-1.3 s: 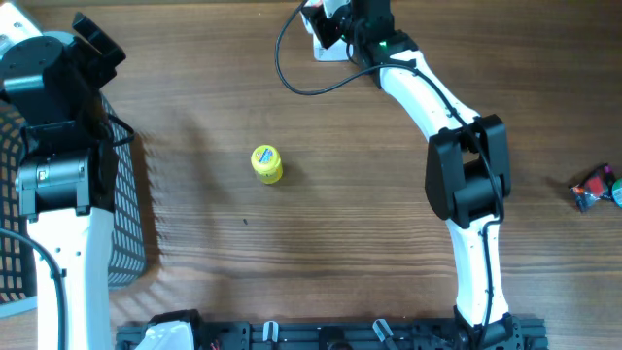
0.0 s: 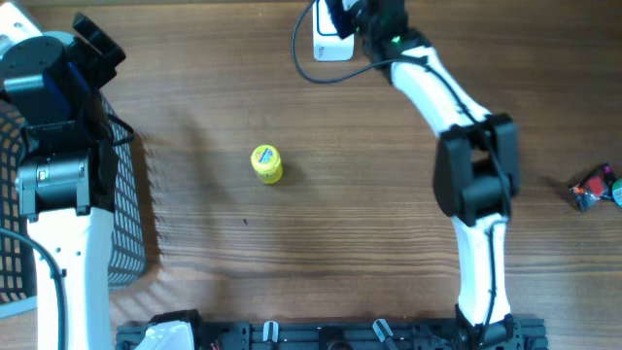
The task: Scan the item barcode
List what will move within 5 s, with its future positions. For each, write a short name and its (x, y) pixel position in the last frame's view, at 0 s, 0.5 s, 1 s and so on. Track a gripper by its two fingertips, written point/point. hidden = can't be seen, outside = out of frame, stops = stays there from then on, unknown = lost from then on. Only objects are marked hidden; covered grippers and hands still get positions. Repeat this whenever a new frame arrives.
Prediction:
small yellow bottle: (266, 164) (266, 164) (266, 164) (266, 164) (266, 164) (266, 164) (266, 164) (297, 160) (320, 153) (333, 157) (336, 165)
robot's left gripper: (24, 60)/(80, 19) (82, 40)/(143, 9) (72, 42)/(134, 10) (50, 47)/(115, 12) (6, 73)/(76, 35) stops
robot's right gripper: outside (541, 72)/(563, 76) (534, 147)/(573, 174) (432, 93)/(480, 84) (260, 170)/(291, 131) (253, 173)/(275, 135) (253, 182)/(271, 153) (283, 168)/(299, 151) (320, 136)/(341, 147) (328, 147)/(352, 175) (327, 164)/(356, 170)

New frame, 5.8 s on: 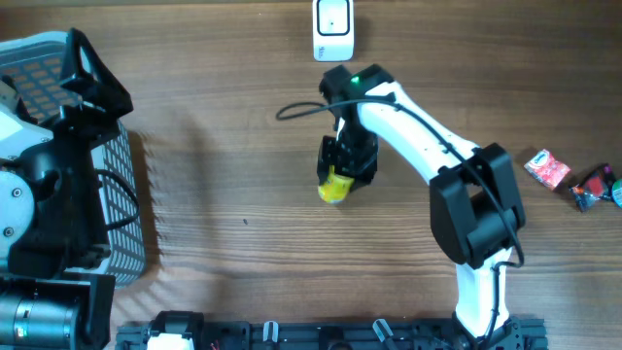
small yellow bottle: (336, 184) (301, 178) (291, 144) (318, 21) (329, 9) (329, 11) (329, 8) (331, 14) (332, 14) hidden hidden
robot's left gripper: (5, 73)/(75, 34) (6, 73)/(76, 34) (6, 73)/(76, 34) (5, 64)/(73, 21) (25, 29)/outside outside/(43, 77) outside/(55, 81) outside/(36, 201) outside/(107, 231) (15, 238)/(118, 212) (107, 175)/(184, 187)
robot's right gripper: (323, 184)/(348, 190) (286, 174)/(307, 192) (275, 137)/(295, 149) (311, 30)/(336, 26) (322, 15)/(347, 11) (323, 17)/(347, 12) (322, 12)/(346, 5) (321, 15)/(345, 9) (322, 16)/(346, 10) (324, 15)/(348, 7) (357, 7)/(381, 1)

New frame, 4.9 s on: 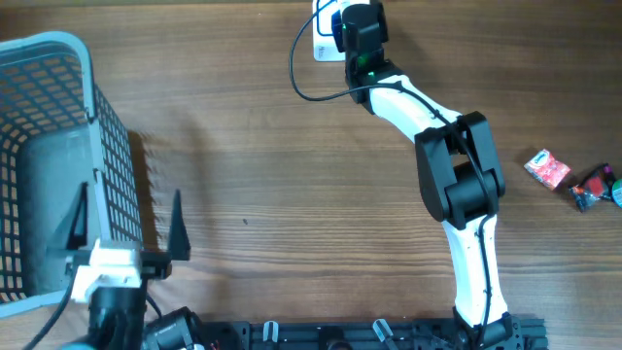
small yellow bottle: hidden hidden hidden hidden (587, 120) (585, 133) stops
robot's left gripper: (85, 182)/(170, 188) (138, 176)/(201, 189) (153, 178)/(206, 188) (156, 184)/(208, 191) (160, 188)/(210, 194) stops
robot's right gripper: (346, 8)/(370, 1) (395, 20)/(419, 14) (426, 1)/outside (532, 95)/(559, 106) (590, 116)/(610, 136) (566, 123)/(595, 151) (585, 64)/outside (558, 242)/outside (491, 195)/(581, 171) (450, 177)/(505, 166) (445, 181)/(495, 176)

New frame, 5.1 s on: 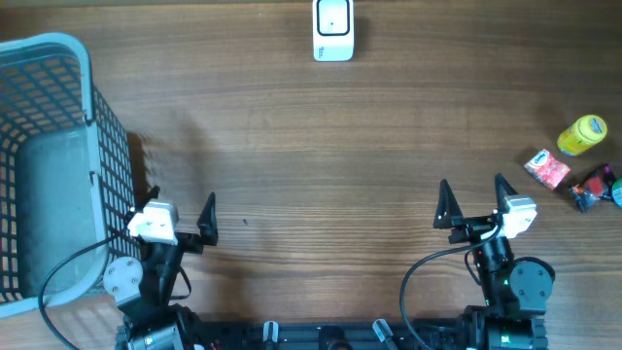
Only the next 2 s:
robot's left gripper: (160, 188)/(210, 194) (190, 182)/(239, 200) (168, 187)/(214, 184) stops

